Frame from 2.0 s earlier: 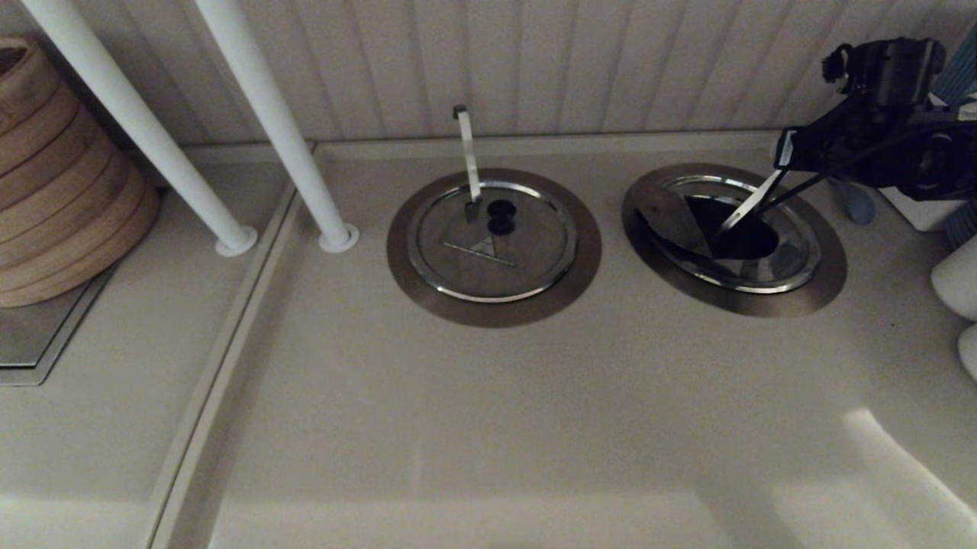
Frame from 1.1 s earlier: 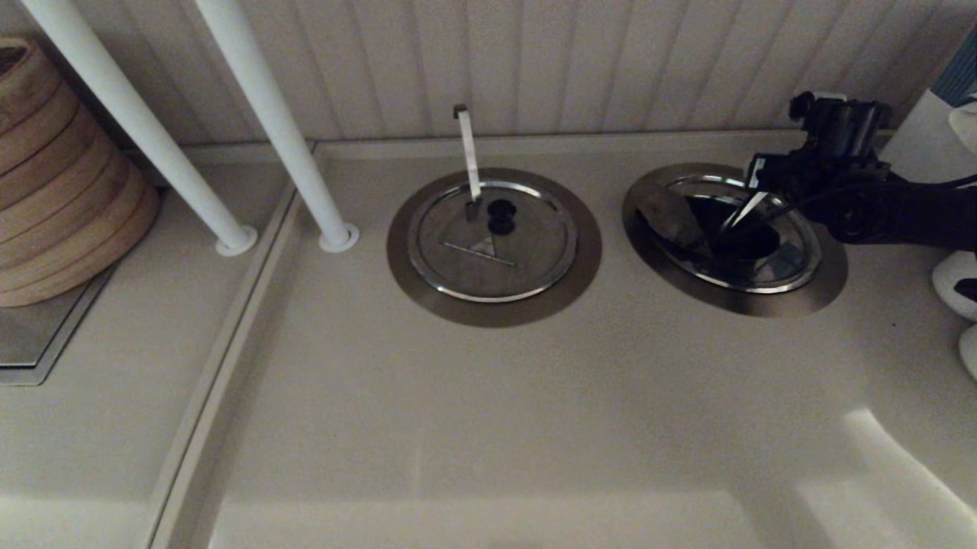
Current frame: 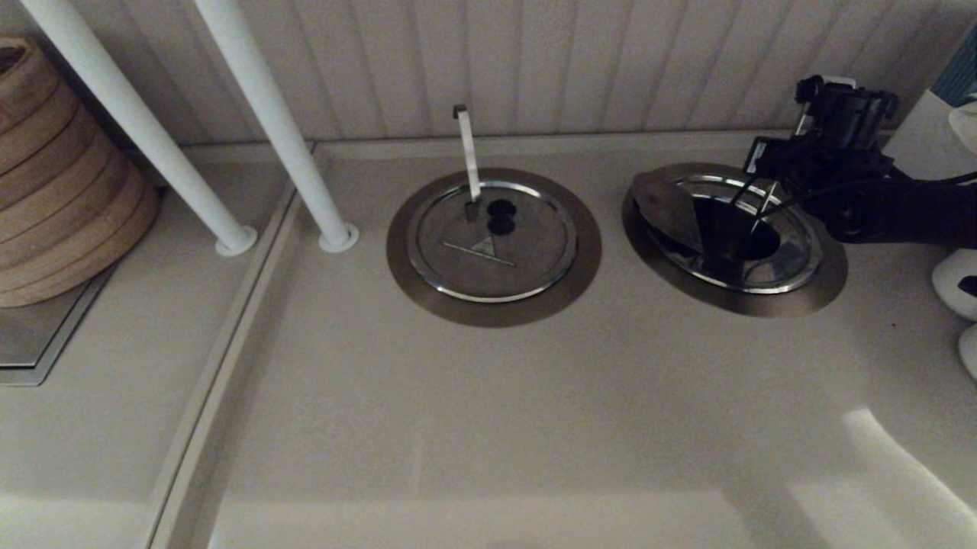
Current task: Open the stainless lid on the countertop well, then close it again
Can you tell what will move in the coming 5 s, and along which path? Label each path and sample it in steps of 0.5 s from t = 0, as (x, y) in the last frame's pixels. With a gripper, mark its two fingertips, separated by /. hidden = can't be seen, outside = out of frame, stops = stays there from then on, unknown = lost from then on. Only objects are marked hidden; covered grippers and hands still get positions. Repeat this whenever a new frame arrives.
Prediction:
long-handled steel ladle: (772, 183) (778, 156) (781, 138) (784, 132) (788, 134) (784, 137) (789, 151) (792, 156) (793, 157) (794, 158) (800, 146)
robot's right gripper: (776, 146)/(779, 147) (775, 133)/(777, 133) (752, 108)/(754, 109) (765, 114)/(767, 114) (776, 119)/(778, 119) (768, 112)/(770, 112) (761, 139)/(763, 139) (791, 138)/(793, 137) (764, 123)/(766, 123) (767, 144)/(769, 144) (796, 128)/(798, 128)

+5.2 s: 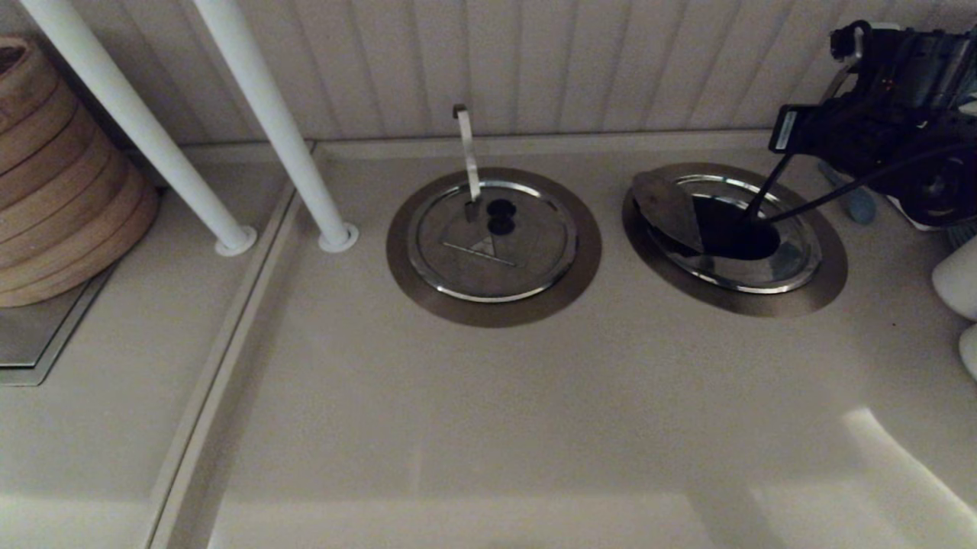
long-handled steel ladle: (803, 140) (800, 149) (797, 157) (793, 162) (788, 165) (785, 167) (786, 164) (775, 176) (766, 186) stops
robot's right gripper: (793, 116)/(795, 116) (756, 131)/(758, 131) (778, 140)/(780, 140) (773, 146)/(775, 146) (762, 158)/(768, 159) (754, 146)/(800, 150) (761, 137)/(817, 140) (772, 143)/(832, 139) (782, 143)/(846, 136) (720, 154)/(781, 144) (651, 182)/(711, 162)

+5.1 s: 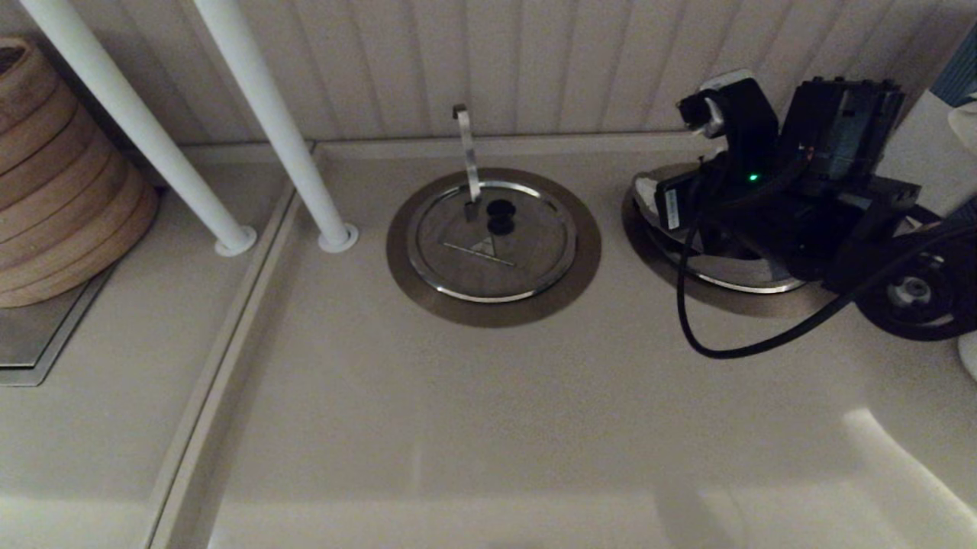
robot's right gripper: (642, 181)/(703, 160) (620, 216)/(676, 187) (612, 236)/(666, 204) (608, 254)/(658, 221) (620, 247)/(669, 219) (625, 232)/(675, 206) (641, 214)/(693, 190) (649, 205)/(703, 181) (659, 194)/(716, 169) (681, 179)/(741, 155) (707, 163)/(773, 137)

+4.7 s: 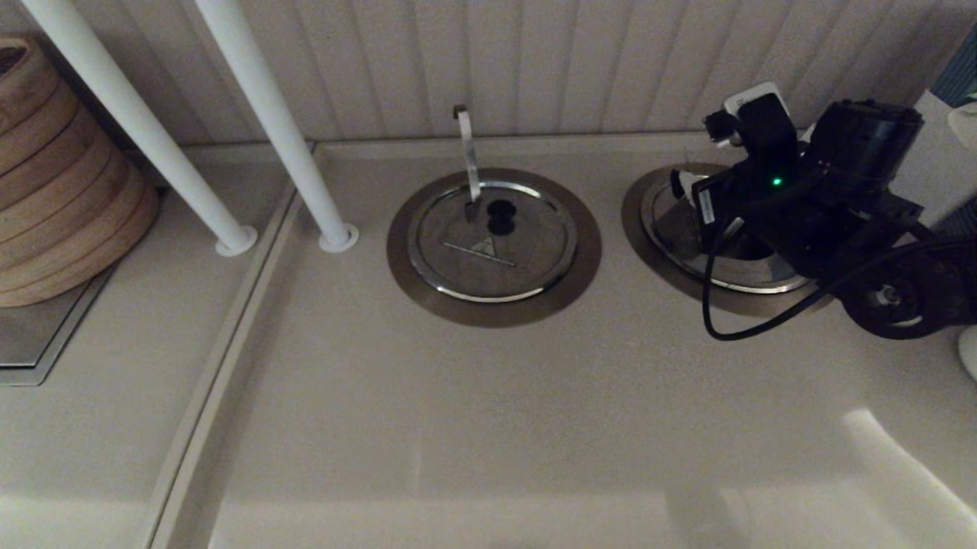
robot's right gripper: (687, 172)/(749, 148) (713, 161)/(779, 134) (669, 183)/(728, 156) (667, 181)/(726, 156) (658, 186)/(715, 162) (632, 211)/(685, 186) (620, 228)/(670, 203) (645, 218)/(696, 194) (667, 201)/(721, 178) (689, 182)/(748, 158) (718, 170)/(780, 146)

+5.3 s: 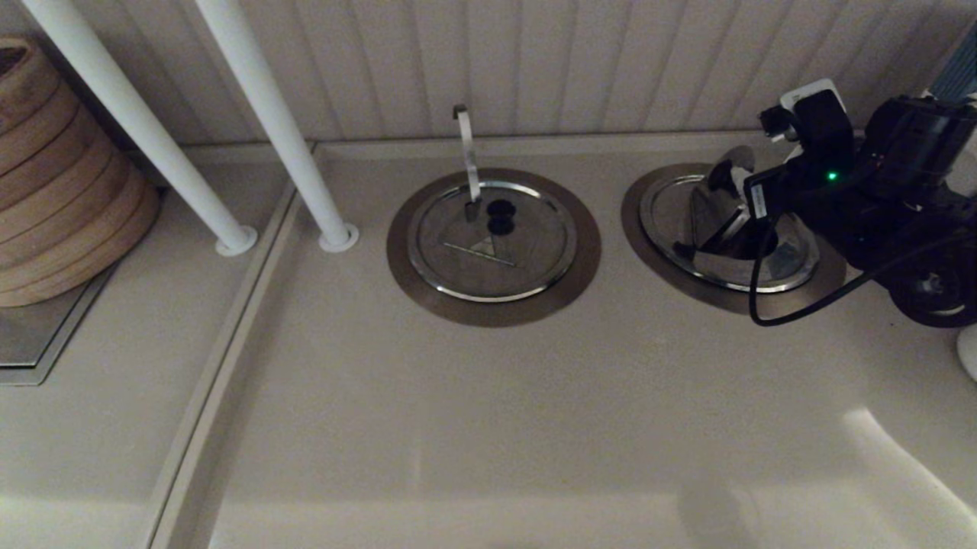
robot's right gripper: (738, 170)/(803, 146) (764, 171)/(831, 147) (804, 177)/(874, 151) (795, 148)/(865, 130) (768, 156)/(827, 151) (776, 143)/(834, 142) (792, 132)/(849, 133) (816, 150)/(877, 150) (923, 181)/(925, 181) outside outside

